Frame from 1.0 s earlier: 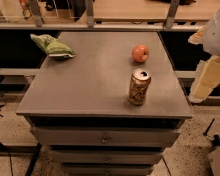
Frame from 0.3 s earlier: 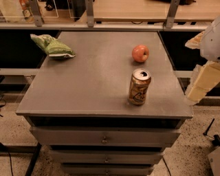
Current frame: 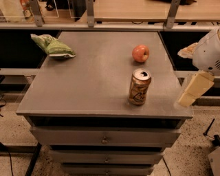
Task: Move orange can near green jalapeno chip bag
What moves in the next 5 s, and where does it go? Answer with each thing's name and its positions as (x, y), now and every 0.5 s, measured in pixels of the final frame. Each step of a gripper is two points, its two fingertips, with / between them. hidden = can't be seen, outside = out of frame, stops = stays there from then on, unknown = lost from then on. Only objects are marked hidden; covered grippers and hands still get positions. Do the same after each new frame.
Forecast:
orange soda can: (139, 87) (139, 87) (139, 87) (139, 87) (139, 87) (138, 89) (136, 91) (136, 92) (135, 92) (129, 84) (118, 75)
white robot gripper with yellow fingers: (177, 107)/(178, 54) (165, 110)/(169, 61) (155, 108)/(161, 63) (149, 107)/(155, 64) (145, 109)/(149, 65) (137, 100)/(142, 72) (133, 95)/(138, 75) (133, 96)/(138, 75) (132, 96)/(137, 76) (126, 87)/(131, 68) (116, 78)/(120, 60)

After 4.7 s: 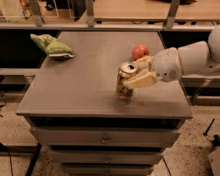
orange soda can: (126, 80) (114, 72) (105, 67) (99, 65) (100, 65) (95, 58) (90, 54) (85, 52) (82, 52) (78, 51) (76, 50)
white robot gripper with yellow fingers: (123, 84)/(128, 65) (112, 75)/(117, 57) (102, 69)/(107, 53) (97, 67)/(101, 51) (97, 67)/(102, 51) (92, 61)/(96, 45) (87, 56)/(90, 40) (82, 54)/(85, 39) (77, 53)/(81, 39) (73, 52)/(78, 39) (70, 51)/(76, 39)

